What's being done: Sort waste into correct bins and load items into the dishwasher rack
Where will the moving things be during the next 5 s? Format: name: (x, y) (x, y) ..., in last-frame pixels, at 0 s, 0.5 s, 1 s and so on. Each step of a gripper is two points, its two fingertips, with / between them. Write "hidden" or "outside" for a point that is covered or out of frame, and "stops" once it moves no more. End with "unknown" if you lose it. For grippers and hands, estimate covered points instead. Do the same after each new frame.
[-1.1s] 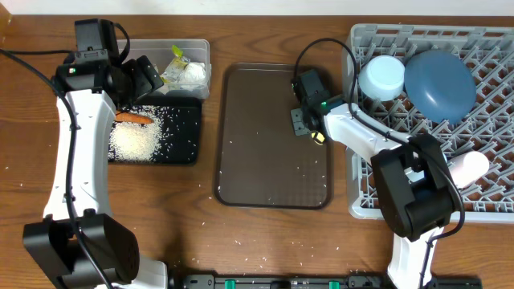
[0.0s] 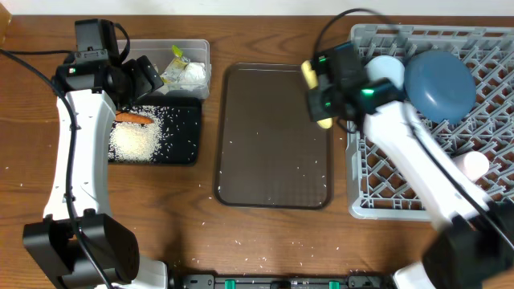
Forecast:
yellow plastic spoon: (316, 95) (370, 120) (366, 155) (363, 166) stops
robot's right gripper: (320, 99)/(321, 99) (372, 125)/(373, 125) (359, 133)/(387, 137) (363, 98)/(412, 100) (415, 101)/(474, 109) (398, 114)/(447, 122) (376, 162)/(418, 165) (376, 162)/(417, 165) (368, 166)/(412, 162) stops

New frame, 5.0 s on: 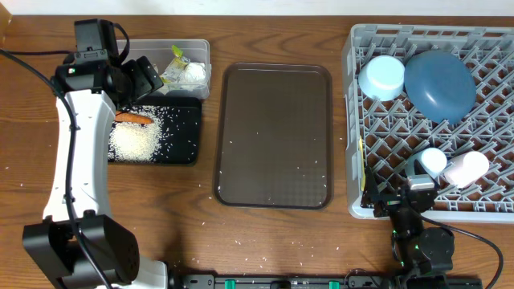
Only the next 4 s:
robot's left gripper: (113, 102)/(149, 80) (114, 83)/(159, 71) (128, 144)/(170, 136) (134, 162)/(175, 156) (136, 167)/(177, 161) stops

